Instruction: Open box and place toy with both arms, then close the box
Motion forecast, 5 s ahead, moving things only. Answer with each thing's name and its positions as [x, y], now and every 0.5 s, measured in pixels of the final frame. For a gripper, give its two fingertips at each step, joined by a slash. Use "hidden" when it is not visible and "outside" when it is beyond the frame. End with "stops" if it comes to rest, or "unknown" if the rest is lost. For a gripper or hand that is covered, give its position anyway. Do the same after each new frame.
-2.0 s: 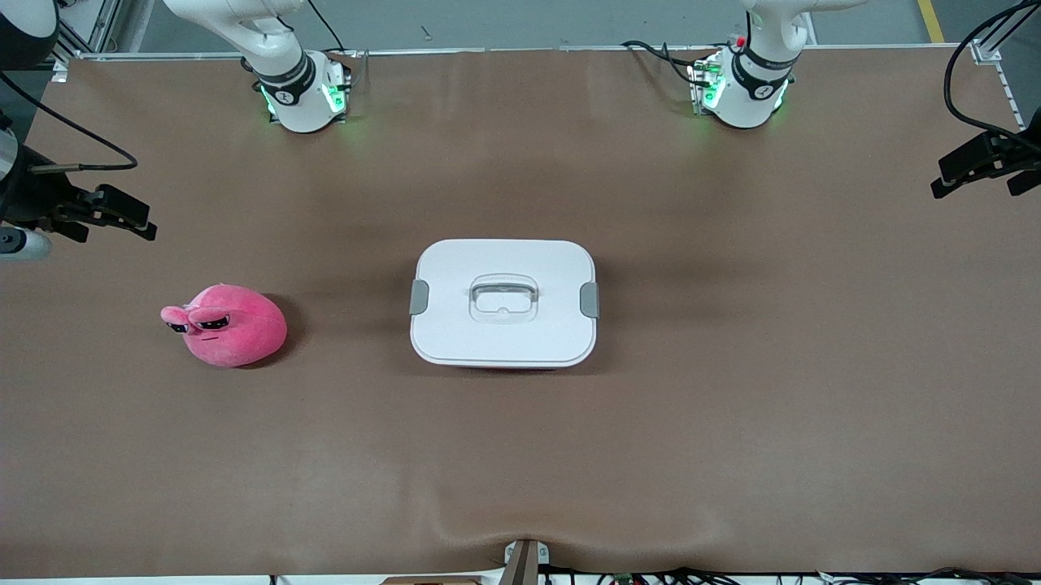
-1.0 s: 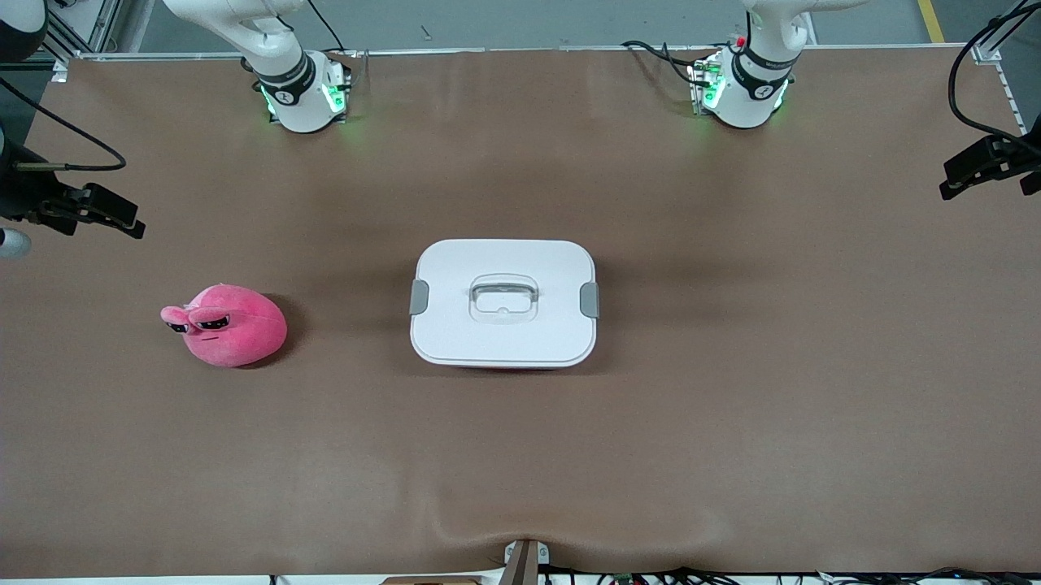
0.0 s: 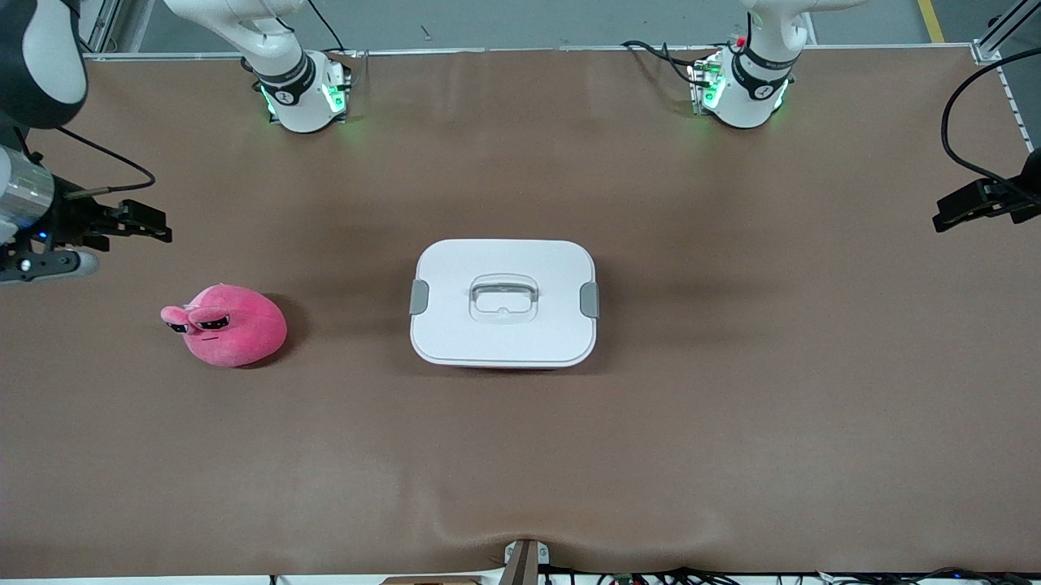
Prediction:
pink plush toy: [229, 325] [229, 325] [229, 325] [229, 325] [229, 325] [229, 325] [229, 325] [229, 328] [226, 330] [218, 326] [207, 312]
robot's left gripper: [939, 226]/[1011, 218] [896, 245]/[960, 225] [840, 271]/[894, 239] [765, 297]/[806, 256] [690, 320]/[713, 271] [632, 323]/[641, 272] [590, 319]/[592, 269] [539, 313]/[537, 266] [515, 307]/[512, 265] [510, 313]/[507, 272] [505, 314]/[503, 279]
robot's right gripper: [109, 244]/[167, 236] [134, 264]/[187, 243] [148, 295]/[188, 255] [153, 311]/[179, 263] [173, 319]/[192, 272] [201, 335]/[211, 290] [215, 338]/[221, 296] [214, 325]/[216, 315] [208, 328]/[210, 322] [196, 316]/[199, 310] [181, 304]/[185, 298]

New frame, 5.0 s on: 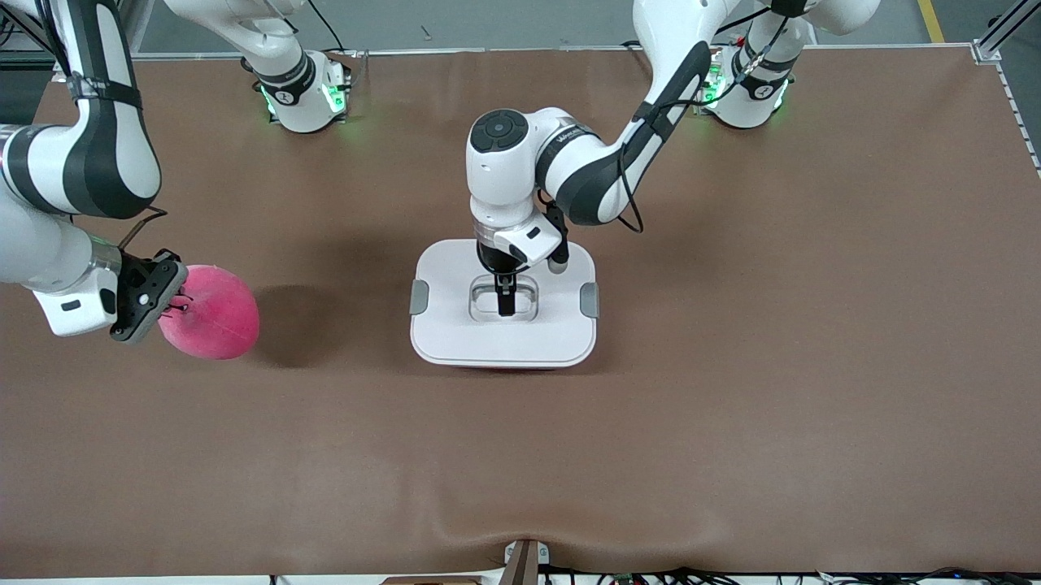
pink plush toy: [207, 312] [234, 288] [249, 278] [264, 270] [279, 263] [285, 260] [285, 257] [285, 253] [285, 253] [292, 255] [342, 266]
white box lid with grey handle: [504, 302] [504, 302] [504, 302] [504, 303] [504, 304] [504, 304] [504, 307] [503, 303] [504, 299] [514, 295] [583, 306]
robot's left gripper: [505, 314]/[503, 279] [504, 315]/[504, 283] [505, 310]/[505, 291] [505, 309]/[505, 294] [505, 307]/[505, 296] [504, 303]/[504, 296] [504, 300]/[504, 297] [502, 295]/[502, 292] [503, 292]/[503, 289] [504, 286]/[504, 283] [530, 291]/[530, 288]
robot's right gripper: [181, 304]/[185, 298] [209, 283]/[215, 278] [224, 274]/[230, 270] [242, 261]/[248, 258] [256, 256]/[262, 254] [255, 254]/[262, 253] [255, 251]/[262, 249] [255, 249]/[261, 248] [254, 249]/[261, 247] [259, 247]/[265, 246] [294, 243]/[300, 242]

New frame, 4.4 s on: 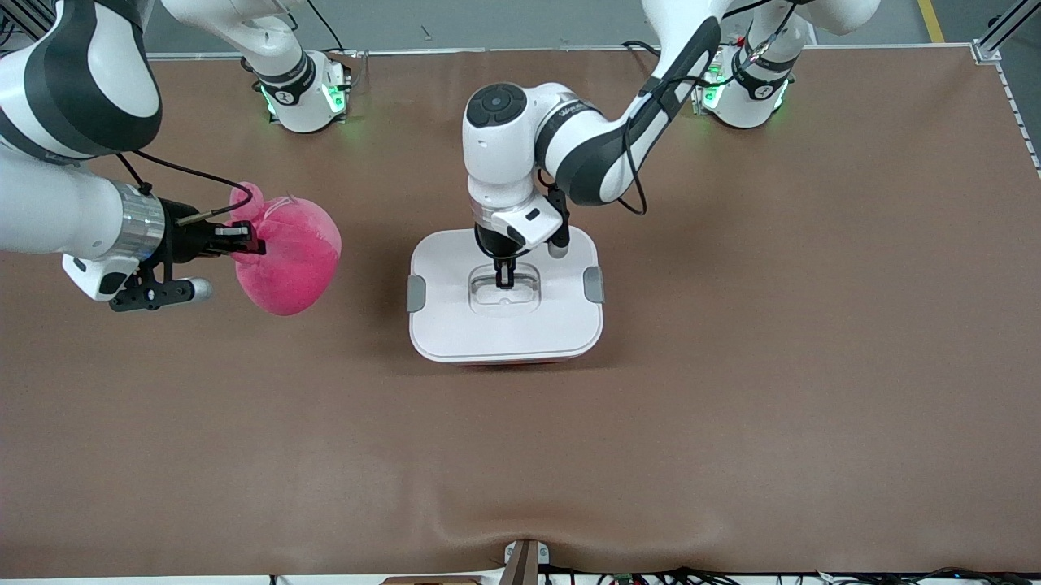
pink plush toy: [286, 253] [337, 265] [387, 277] [437, 288] [463, 285] [475, 288] [481, 301] [492, 301] [505, 302] [518, 303] [517, 304]
white box lid with grey handle: [506, 294] [576, 305] [645, 316] [714, 327] [766, 328] [772, 325] [769, 323] stops
robot's left gripper: [505, 287]/[505, 284] [522, 289]/[521, 286] [605, 312]/[605, 308] [718, 322]/[718, 318] [772, 325]/[772, 321] stops
robot's right gripper: [257, 248]/[263, 247] [290, 243]/[296, 242] [339, 257]/[346, 256] [417, 279]/[424, 278] [446, 278]/[453, 277] [461, 281]/[467, 280] [462, 294]/[468, 294] [488, 289]/[494, 288] [529, 296]/[535, 295] [548, 301]/[557, 300] [529, 301]/[568, 295]

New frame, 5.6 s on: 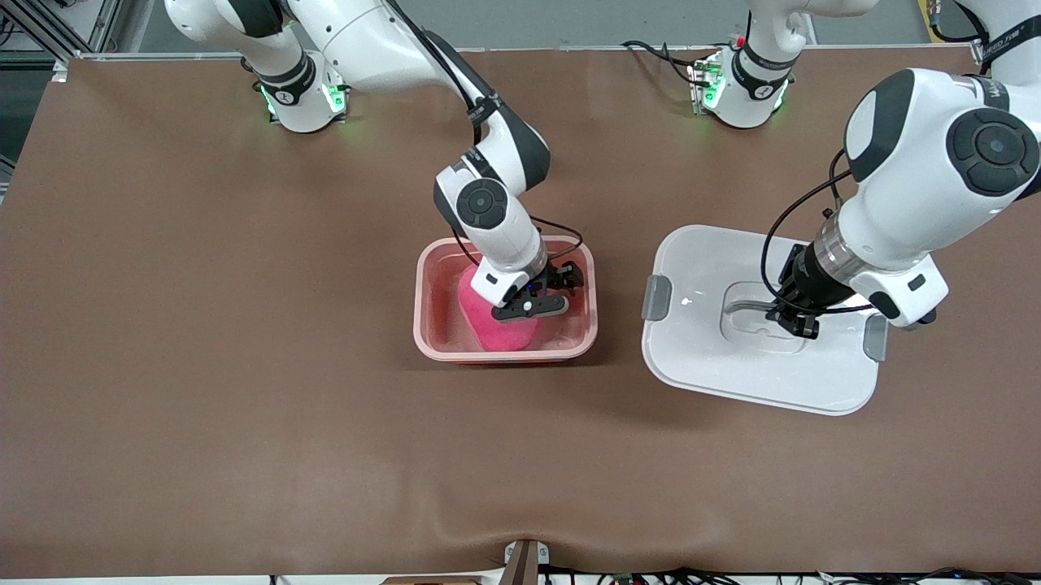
white box lid with grey handle: [765, 320] [765, 320] [765, 320] [731, 317] [653, 320] [602, 317] [559, 315] [522, 306] [516, 304] [511, 302] [505, 301]
robot's left gripper: [772, 318]/[772, 314] [772, 318]/[772, 313] [772, 317]/[772, 313] [738, 314]/[738, 310] [657, 315]/[657, 311] [605, 313]/[604, 309] [559, 308]/[559, 305] [523, 296]/[523, 293] [516, 296]/[515, 293] [509, 293]/[509, 290] [504, 294]/[504, 291]
robot's right gripper: [527, 300]/[571, 292] [537, 296]/[582, 286] [470, 318]/[518, 303] [309, 329]/[357, 320] [163, 289]/[213, 278] [78, 237]/[139, 229] [43, 209]/[105, 205] [50, 188]/[113, 187] [54, 181]/[117, 180] [40, 187]/[107, 186] [28, 196]/[96, 196]

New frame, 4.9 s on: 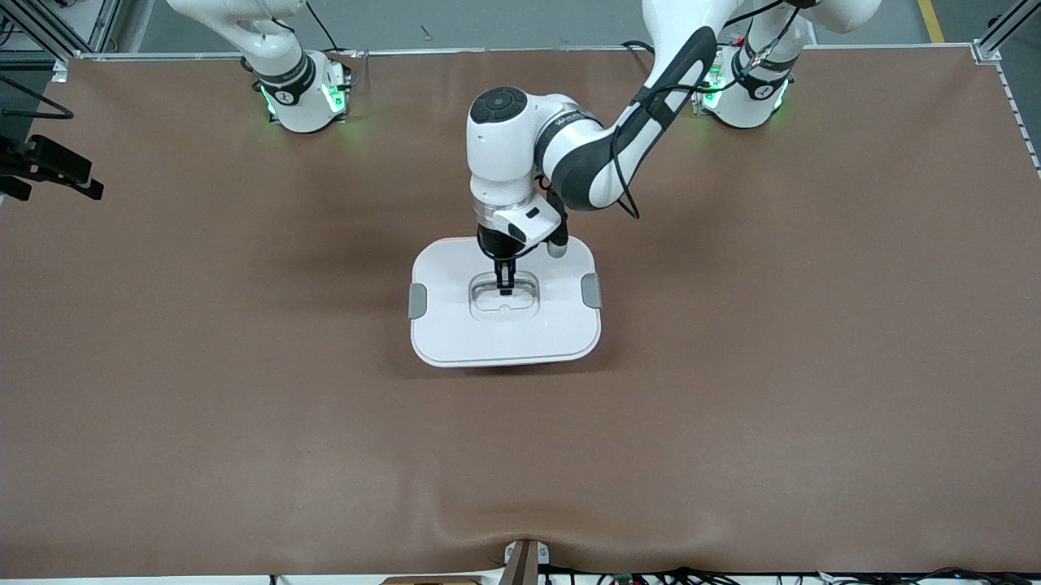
robot's right gripper: [32, 193]/[99, 193] [15, 200]/[83, 201] [26, 215]/[93, 216] [25, 215]/[91, 216] [17, 215]/[85, 216] [16, 216]/[82, 219] [6, 216]/[73, 219] stops

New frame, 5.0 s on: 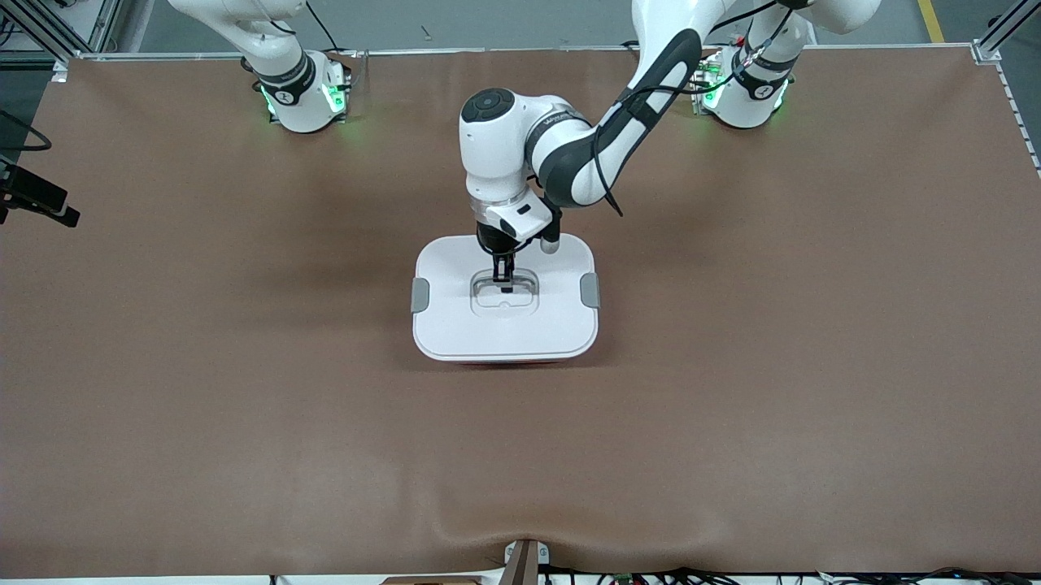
robot's left gripper: [506, 291]/[507, 282] [500, 298]/[502, 264] [516, 289]/[517, 248] [592, 321]/[597, 273] [668, 345]/[685, 295] [731, 354]/[763, 309] [817, 338]/[860, 299] [869, 279]/[932, 261] [909, 194]/[983, 180] [927, 176]/[1004, 175] [919, 185]/[995, 185]
robot's right gripper: [7, 217]/[74, 221] [7, 217]/[74, 221] [11, 218]/[78, 221] [14, 219]/[81, 221] [16, 219]/[82, 221] [21, 222]/[87, 223] [28, 222]/[94, 223] [41, 219]/[106, 220] [60, 220]/[125, 219] stops

